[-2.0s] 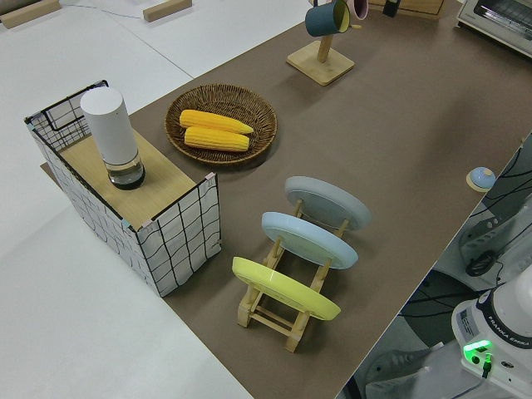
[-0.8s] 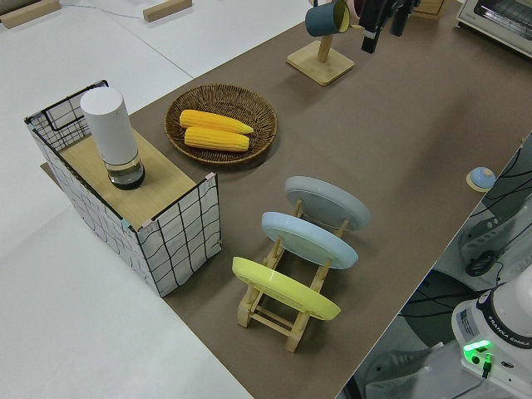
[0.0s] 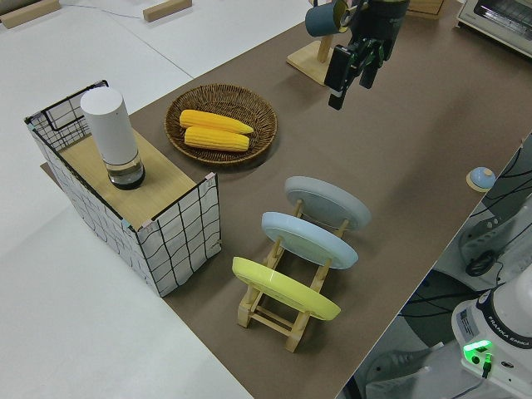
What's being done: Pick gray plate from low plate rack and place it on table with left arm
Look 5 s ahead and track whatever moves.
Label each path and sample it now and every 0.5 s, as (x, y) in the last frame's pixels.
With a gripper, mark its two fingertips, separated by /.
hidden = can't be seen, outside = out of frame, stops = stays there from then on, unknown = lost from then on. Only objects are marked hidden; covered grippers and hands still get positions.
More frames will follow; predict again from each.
gray plate: (327, 204) (327, 204) (327, 204) (327, 204) (327, 204) (329, 202) (330, 199) (333, 190) (337, 180) (354, 162) (377, 139)
black robot gripper: (334, 108)/(365, 87) (326, 136)/(356, 114) (317, 164)/(348, 141) (309, 190)/(340, 166) (308, 201)/(338, 176) (313, 200)/(332, 183) (318, 197)/(325, 190) (322, 187)/(327, 181) (325, 176)/(330, 169) (342, 157)/(347, 151) (364, 136)/(368, 130)

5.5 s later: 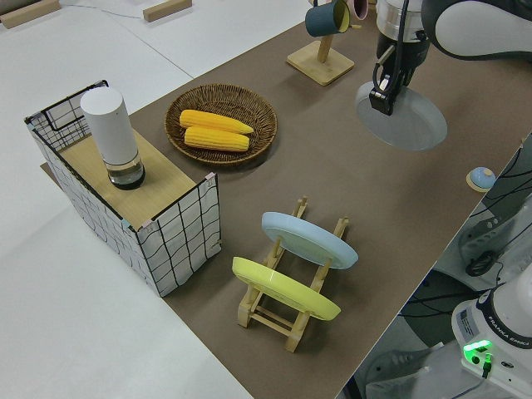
gray plate: (402, 116) (402, 128) (402, 140) hidden hidden hidden hidden (378, 180) stops
black robot gripper: (387, 114)/(391, 107) (385, 129)/(389, 122) (383, 144)/(387, 137) (378, 155)/(382, 148) (373, 166)/(377, 158) (366, 172)/(373, 162) (357, 168)/(371, 151) (347, 164)/(370, 140) (348, 114)/(376, 87) (350, 84)/(381, 58) (354, 70)/(385, 47)

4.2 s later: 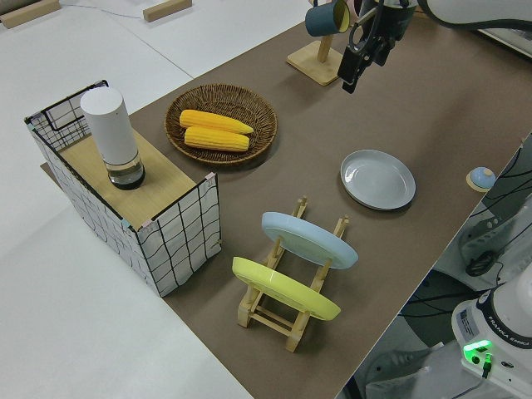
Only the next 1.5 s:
black robot gripper: (348, 92)/(379, 65) (352, 79)/(383, 54) (355, 65)/(387, 42) (358, 54)/(390, 33)

